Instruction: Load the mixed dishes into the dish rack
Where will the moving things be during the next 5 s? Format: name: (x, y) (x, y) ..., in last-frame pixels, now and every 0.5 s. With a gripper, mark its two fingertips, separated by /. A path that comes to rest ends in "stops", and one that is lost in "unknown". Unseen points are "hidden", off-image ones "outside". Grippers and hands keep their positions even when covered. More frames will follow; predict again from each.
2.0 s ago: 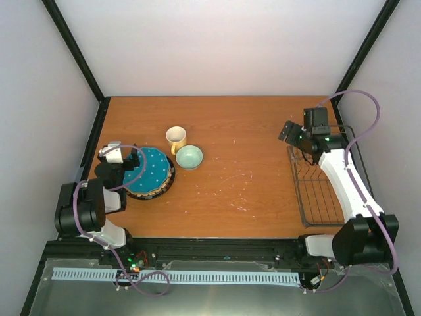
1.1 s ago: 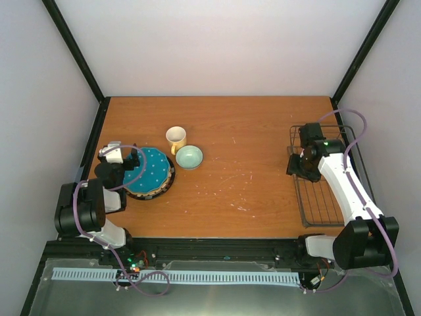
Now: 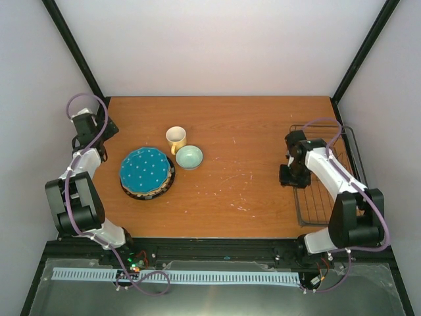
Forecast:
wire dish rack: (327, 175) (300, 170) (271, 161) (265, 159) (264, 159) (263, 158) (256, 152) (253, 149) stops
robot's left gripper: (91, 133)/(110, 121) (87, 135)/(107, 123) (84, 136)/(105, 124) (82, 132)/(104, 120) (80, 118)/(102, 107) (80, 119)/(101, 108) (81, 121)/(103, 110) (125, 113)/(136, 112) (165, 126)/(172, 127) (171, 133)/(178, 134) (167, 120)/(176, 123)
robot's right gripper: (283, 185)/(293, 187) (259, 164)/(267, 163) (231, 156)/(238, 155) (238, 138)/(252, 136) (255, 119)/(258, 120) (245, 121)/(248, 121) (222, 114)/(226, 114) (242, 108)/(248, 108) (249, 116)/(252, 116) stops

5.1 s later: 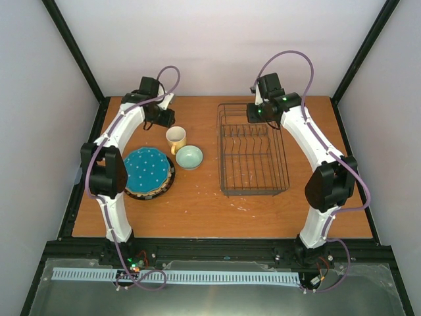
yellow mug: (176, 139) (176, 139) (176, 134) (170, 105) (170, 92) (174, 98) (171, 96) (171, 92) (197, 89) (238, 109) (246, 156)
robot's left gripper: (166, 120)/(174, 122) (163, 130)/(172, 133) (173, 136)/(174, 137) (161, 97)/(163, 97) (168, 91)/(169, 90) (171, 95)/(172, 94) (167, 94)/(168, 94) (164, 94)/(166, 93) (152, 94)/(171, 90) (121, 105)/(148, 100) (121, 115)/(148, 110)
robot's right gripper: (250, 116)/(254, 115) (250, 116)/(255, 116) (251, 117)/(255, 117) (241, 109)/(246, 109) (206, 111)/(205, 117) (193, 115)/(188, 121) (182, 106)/(179, 108) (174, 112)/(173, 112) (196, 95)/(196, 95) (247, 141)/(249, 141) (252, 172)/(254, 171)

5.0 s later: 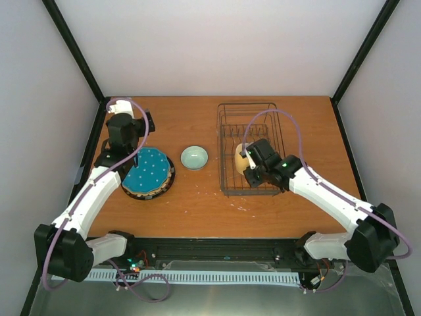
yellow mug: (246, 159) (237, 170) stops
pale green bowl: (194, 158) (194, 158) (194, 158) (194, 158) (194, 158) (195, 157) (197, 154) (202, 116) (203, 113) (206, 117) (206, 117)
robot's left gripper: (121, 116)/(148, 111) (137, 124)/(162, 124) (157, 132)/(178, 138) (163, 144)/(182, 150) (173, 145)/(188, 151) (184, 153)/(195, 159) (190, 150)/(190, 150) (188, 89)/(189, 90) (201, 110)/(201, 110) (206, 113)/(206, 113) (207, 113)/(206, 114)
robot's right gripper: (251, 172)/(252, 171) (242, 180)/(243, 179) (240, 183)/(242, 181) (237, 186)/(245, 181) (245, 157)/(255, 152) (253, 147)/(264, 143) (255, 144)/(267, 140) (242, 123)/(247, 126) (239, 116)/(234, 125) (221, 112)/(216, 122) (217, 114)/(212, 124)

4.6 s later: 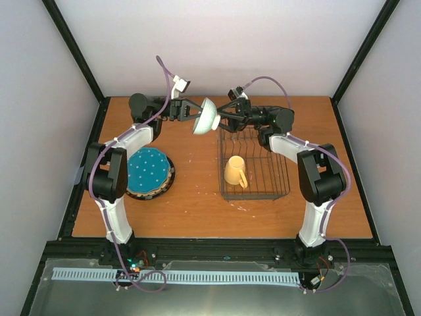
robot's right gripper: (218, 112)/(212, 121) (217, 114)/(212, 124) (214, 119)/(209, 128) (212, 122)/(210, 127) (213, 119)/(209, 125) (217, 114)/(213, 121) (218, 115)/(214, 123) (215, 113)/(211, 120) (214, 114)/(210, 121) stops

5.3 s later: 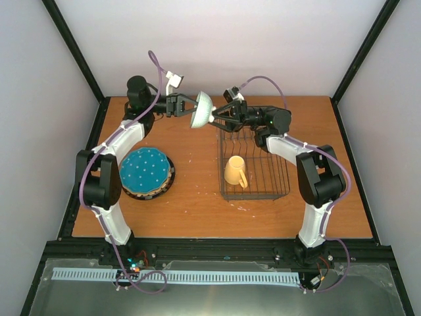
pale green bowl: (203, 111) (203, 109) (208, 108) (222, 109) (246, 118) (272, 160) (267, 169) (264, 176) (263, 177) (260, 172) (259, 167)
robot's left gripper: (203, 107)/(202, 107) (203, 106)/(202, 107) (205, 104)/(203, 106) (200, 93)/(201, 95) (162, 71)/(174, 67) (121, 74)/(148, 73) (107, 105)/(132, 102) (101, 135)/(120, 129) (110, 140)/(126, 137) (112, 144)/(127, 141) (115, 149)/(124, 147)
robot's right gripper: (212, 115)/(209, 121) (211, 114)/(208, 120) (217, 113)/(214, 119) (234, 109)/(232, 115) (253, 126)/(260, 128) (274, 161)/(286, 163) (259, 173)/(271, 174) (262, 174)/(274, 174) (260, 175)/(270, 174) (254, 171)/(270, 170) (261, 141)/(278, 142)

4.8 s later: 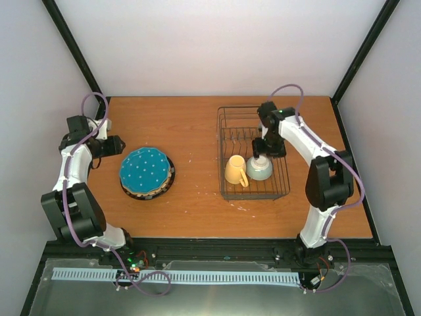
blue polka-dot plate: (145, 170) (145, 170) (145, 170) (145, 170) (145, 169) (144, 165) (147, 158) (157, 148) (170, 137) (178, 133) (185, 131)
robot's left gripper: (113, 147)/(124, 145) (119, 158)/(126, 157) (118, 164)/(125, 164) (119, 168)/(126, 167) (124, 163)/(125, 163) (122, 158)/(123, 158) (124, 151)/(125, 151) (135, 142)/(136, 142) (144, 128)/(144, 128) (154, 124)/(154, 124) (167, 119)/(168, 119)
robot's right gripper: (256, 158)/(273, 158) (268, 131)/(284, 134) (265, 129)/(281, 132) (266, 127)/(281, 131) (266, 127)/(281, 131) (263, 123)/(277, 127) (253, 110)/(264, 114) (227, 111)/(233, 116) (208, 119)/(213, 124) (193, 126)/(199, 130) (192, 126)/(194, 127)

